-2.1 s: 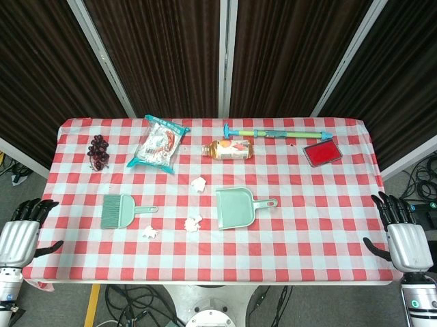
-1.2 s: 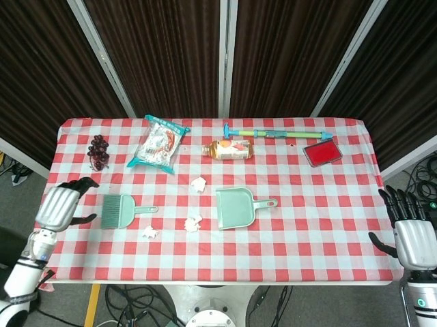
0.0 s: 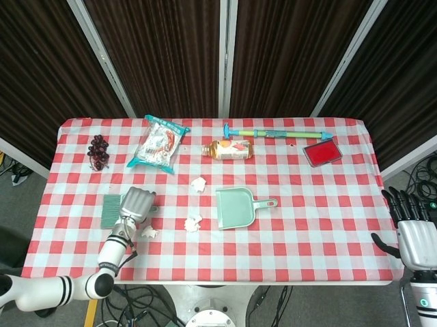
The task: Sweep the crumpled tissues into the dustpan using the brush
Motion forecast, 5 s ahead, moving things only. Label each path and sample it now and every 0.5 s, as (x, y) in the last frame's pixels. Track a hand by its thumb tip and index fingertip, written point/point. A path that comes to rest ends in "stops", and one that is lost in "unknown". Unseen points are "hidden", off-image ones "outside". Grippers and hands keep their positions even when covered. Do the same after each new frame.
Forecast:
green hand brush: (126, 211) (126, 211) (125, 211) (125, 210) (126, 206) (124, 207) (124, 210) (124, 211) (123, 213) (123, 215) (133, 223)
left robot hand: (149, 213)/(154, 202) (142, 215)/(149, 204) (141, 216)/(148, 205) (141, 214)/(148, 203) (142, 206)/(145, 195) (140, 206)/(142, 195) (140, 210)/(141, 199) (140, 211)/(141, 200) (138, 212)/(140, 201) (136, 213)/(138, 202) (145, 222)/(146, 211)
right robot hand: (372, 234)/(382, 191) (372, 234)/(382, 191) (373, 236)/(383, 192) (370, 235)/(378, 193) (339, 225)/(336, 192) (299, 216)/(290, 193) (275, 212)/(267, 195) (266, 211)/(258, 196) (264, 208)/(257, 194) (263, 203)/(257, 190) (262, 207)/(255, 195)

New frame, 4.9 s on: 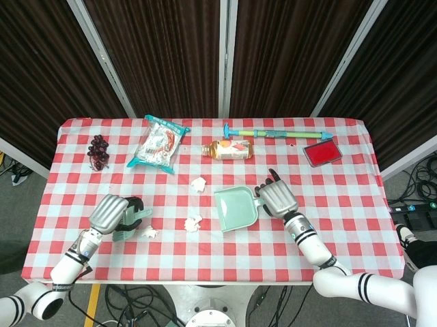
green hand brush: (128, 223) (150, 225) (170, 225) (188, 222) (200, 215) (196, 204) (186, 190) (192, 187) (208, 194) (217, 201) (212, 204)
green dustpan: (242, 208) (233, 213) (226, 216) (223, 217) (224, 215) (231, 204) (237, 198) (236, 196) (231, 196) (230, 197) (236, 202)
crumpled white tissue: (150, 232) hidden hidden hidden hidden (208, 215) (202, 217) (203, 217) (207, 220) (215, 225) (217, 229)
crumpled white tissue: (193, 223) (193, 223) (193, 223) (198, 222) (212, 216) (223, 203) (229, 197) (229, 196) (228, 197) (234, 200) (240, 204)
crumpled white tissue: (199, 185) (199, 185) (199, 185) (199, 185) (199, 185) hidden (199, 185) (207, 186) (223, 191) (228, 196) (232, 201)
left robot hand: (141, 221)/(141, 210) (162, 225)/(163, 214) (182, 223)/(182, 212) (199, 219)/(199, 208) (210, 212)/(210, 200) (202, 198)/(200, 187) (193, 184)/(190, 174) (200, 180)/(197, 170) (218, 186)/(215, 176) (228, 193)/(226, 183) (220, 196)/(218, 187)
right robot hand: (264, 206)/(257, 194) (255, 211)/(247, 198) (245, 213)/(237, 200) (241, 214)/(233, 201) (243, 214)/(236, 200) (252, 205)/(247, 192) (258, 199)/(254, 187) (257, 198)/(252, 185) (252, 198)/(247, 185) (251, 198)/(246, 185) (257, 202)/(250, 189)

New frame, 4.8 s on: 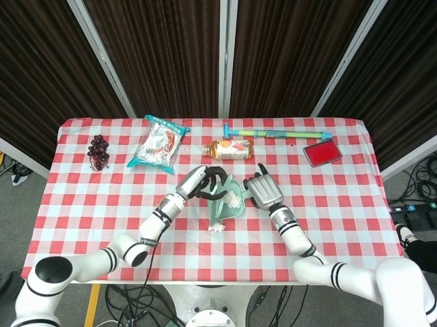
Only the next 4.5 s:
green hand brush: (218, 200) (204, 211) (206, 222) (218, 222) (222, 214) (210, 205) (179, 196) (152, 205) (144, 212) (145, 215)
green dustpan: (231, 198) (243, 207) (244, 214) (236, 216) (226, 215) (220, 207) (221, 200) stops
crumpled white tissue: (217, 227) (218, 232) (218, 233) hidden hidden hidden (210, 210) stops
crumpled white tissue: (235, 202) (247, 208) (248, 215) (240, 217) hidden hidden (223, 202) stops
crumpled white tissue: (229, 198) (238, 205) (238, 212) (234, 214) hidden hidden (201, 191) (204, 194) stops
left robot hand: (226, 192)/(224, 182) (211, 203)/(208, 193) (213, 216)/(211, 206) (224, 217)/(221, 207) (229, 208)/(226, 198) (217, 200)/(213, 189) (188, 193)/(184, 182) (166, 203)/(166, 192) (150, 209)/(155, 188) (106, 214)/(109, 185)
right robot hand: (251, 199)/(246, 187) (265, 206)/(257, 193) (265, 211)/(256, 198) (257, 214)/(249, 201) (247, 213)/(240, 201) (242, 209)/(238, 198) (244, 206)/(241, 195) (257, 205)/(248, 177) (289, 202)/(283, 165) (332, 208)/(333, 172)

